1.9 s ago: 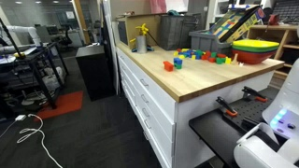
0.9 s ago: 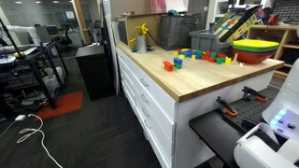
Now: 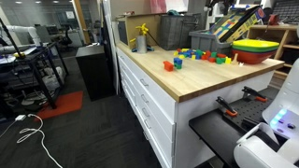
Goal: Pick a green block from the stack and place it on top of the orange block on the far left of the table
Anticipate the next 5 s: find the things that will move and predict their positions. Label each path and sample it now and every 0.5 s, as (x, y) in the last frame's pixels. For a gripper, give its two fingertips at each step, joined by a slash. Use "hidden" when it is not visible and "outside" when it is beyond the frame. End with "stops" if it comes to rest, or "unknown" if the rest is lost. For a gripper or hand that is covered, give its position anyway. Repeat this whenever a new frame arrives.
gripper: (224, 16)/(210, 16) (223, 25)/(207, 26) (223, 25)/(207, 27) (222, 34)/(206, 36) (221, 41)/(205, 42) (221, 46)/(206, 46) (222, 50)/(208, 49) (222, 52)/(209, 51) (225, 52)/(212, 51) (226, 53)/(213, 52) (224, 54)/(211, 54)

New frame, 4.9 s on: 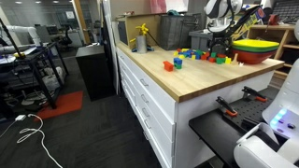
green block: (214, 55) (213, 54) (212, 53) (210, 50) (202, 41) (196, 35) (190, 33) (184, 37) (179, 43) (175, 46) (171, 49)
gripper: (225, 54)/(212, 54) (220, 54)/(210, 54) (217, 55)/(212, 55) (213, 50)/(208, 50) (205, 40)/(200, 40) (199, 34)/(194, 34) (192, 32)/(188, 33) (187, 36)/(182, 37) (182, 42)/(177, 43) (177, 46)/(173, 47) (173, 49)/(169, 49)

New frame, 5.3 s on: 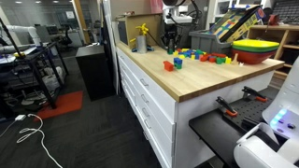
green block: (170, 52) (169, 53) (170, 55) (169, 56) (168, 58) stops
gripper: (173, 52)/(169, 52) (172, 53)/(167, 53) (173, 56)/(169, 57) (172, 57)/(168, 57) (171, 58)/(166, 59) (171, 60)/(166, 61) (172, 60)/(164, 61) (174, 55)/(161, 57) (177, 47)/(164, 48) (185, 42)/(172, 42) (194, 41)/(181, 41)

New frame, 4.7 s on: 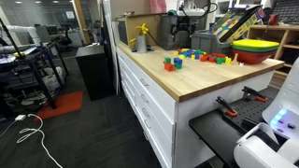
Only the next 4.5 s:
gripper: (187, 41)/(174, 41) (197, 41)/(184, 41) (207, 44)/(194, 45) (211, 50)/(199, 51) (213, 53)/(202, 54) (214, 53)/(203, 54) (215, 47)/(204, 48) (219, 36)/(207, 37) (222, 26)/(209, 26) (222, 19)/(209, 19)

